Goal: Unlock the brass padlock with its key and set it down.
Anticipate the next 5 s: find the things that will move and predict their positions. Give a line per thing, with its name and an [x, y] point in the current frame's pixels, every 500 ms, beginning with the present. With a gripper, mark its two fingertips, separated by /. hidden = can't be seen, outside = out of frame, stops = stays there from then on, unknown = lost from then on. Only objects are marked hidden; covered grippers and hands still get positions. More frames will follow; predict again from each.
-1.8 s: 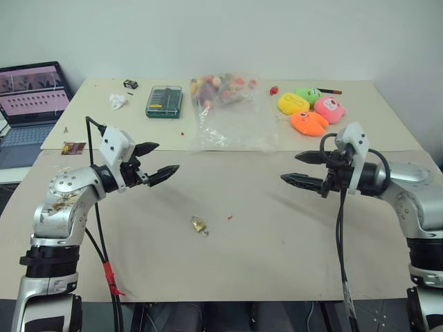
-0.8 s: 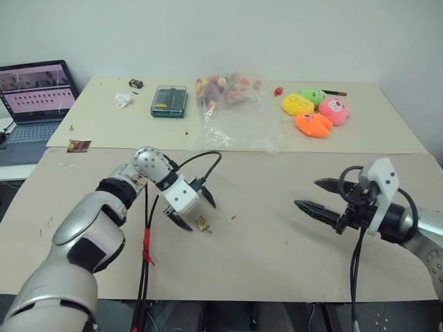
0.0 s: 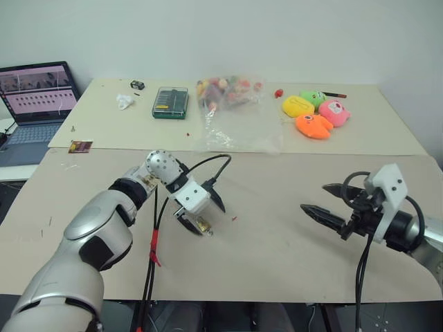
brass padlock: [203, 224] [203, 224] [204, 222] [214, 210] [211, 186] [209, 184] [210, 184] [205, 171] [199, 162] [201, 161] [207, 175]
small padlock key: [210, 232] [210, 232] [211, 231] [224, 216] [222, 189] [219, 187] [221, 187] [217, 173] [211, 163] [212, 162] [218, 176]
left gripper: [225, 212]/[202, 235] [224, 215]/[200, 235] [213, 220]/[203, 229] [220, 208]/[213, 215] [216, 181]/[213, 191] [213, 180]/[212, 188] [214, 180]/[214, 186] [209, 166]/[209, 173] [202, 157]/[203, 165] [204, 156]/[205, 166] [211, 171]/[211, 182]
right gripper: [322, 187]/[300, 205] [324, 191]/[302, 209] [325, 192]/[303, 210] [315, 187]/[294, 206] [289, 186]/[272, 198] [256, 192]/[242, 203] [241, 191]/[225, 203] [235, 185]/[222, 192] [230, 178]/[221, 184] [226, 172]/[217, 177] [224, 169]/[215, 175]

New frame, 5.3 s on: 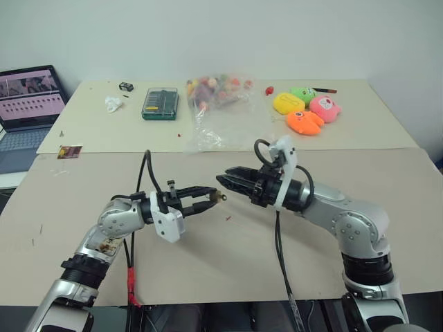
brass padlock: [213, 196] [204, 182] [209, 174] [211, 174] [209, 170] [206, 161] [207, 158] [210, 158] [211, 161] [212, 164] [212, 167]
small padlock key: [223, 198] [215, 184] [220, 176] [221, 176] [220, 172] [217, 162] [218, 158] [220, 159] [221, 163] [222, 166] [222, 169]
left gripper: [217, 190]/[215, 202] [208, 176]/[208, 186] [212, 168]/[212, 180] [214, 168]/[213, 179] [212, 164]/[212, 174] [208, 155]/[210, 164] [210, 151]/[211, 160] [212, 151]/[213, 161] [214, 155]/[215, 165] [215, 158]/[215, 169] [216, 162]/[215, 173]
right gripper: [225, 171]/[216, 177] [227, 176]/[218, 183] [226, 178]/[217, 184] [224, 176]/[218, 180] [221, 169]/[218, 172] [218, 160]/[216, 162] [221, 157]/[218, 160] [225, 158]/[219, 163] [226, 159]/[218, 163] [225, 161]/[215, 167] [224, 163]/[213, 171]

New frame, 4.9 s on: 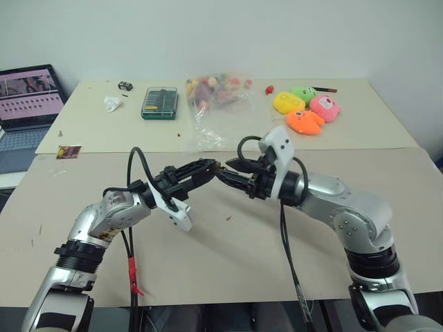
brass padlock: [212, 166] [213, 169] [211, 170] [211, 171] [223, 160] [227, 167] [228, 172] [228, 177] [228, 176] [231, 187] [230, 190]
small padlock key: [222, 169] [223, 172] [222, 173] [224, 174] [235, 163] [242, 169] [243, 172] [242, 177] [242, 176] [246, 187] [245, 190]
left gripper: [216, 161]/[215, 172] [217, 163]/[215, 175] [217, 165]/[215, 176] [206, 146]/[214, 182] [183, 162]/[196, 192] [209, 168]/[216, 182] [225, 177]/[226, 179] [223, 177]/[224, 181] [223, 179]/[224, 181] stops
right gripper: [225, 163]/[213, 171] [221, 163]/[210, 173] [215, 169]/[210, 173] [214, 171]/[208, 176] [226, 160]/[220, 165] [230, 167]/[223, 174] [231, 172]/[225, 178] [230, 177]/[224, 183] [230, 176]/[225, 182] [234, 187]/[228, 193] [234, 189]/[228, 196]

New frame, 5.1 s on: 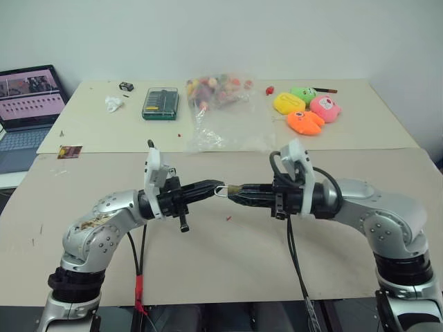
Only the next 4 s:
brass padlock: [230, 190] [233, 178] [238, 164] [239, 177] [249, 181] [251, 194] [233, 221] [243, 223] [235, 223]
small padlock key: [244, 190] [248, 178] [253, 166] [253, 180] [263, 184] [263, 197] [244, 221] [253, 223] [246, 223]
left gripper: [223, 182]/[224, 184] [226, 185]/[227, 187] [233, 188]/[234, 190] [233, 174]/[235, 176] [229, 168]/[230, 170] [210, 166]/[218, 186] [202, 180]/[215, 216] [208, 184]/[221, 221] [189, 189]/[201, 219]
right gripper: [233, 190]/[228, 196] [237, 177]/[231, 183] [241, 164]/[235, 171] [242, 178]/[237, 184] [252, 182]/[246, 189] [252, 195]/[248, 201] [234, 219]/[230, 223] [268, 216]/[262, 222] [294, 192]/[289, 217]

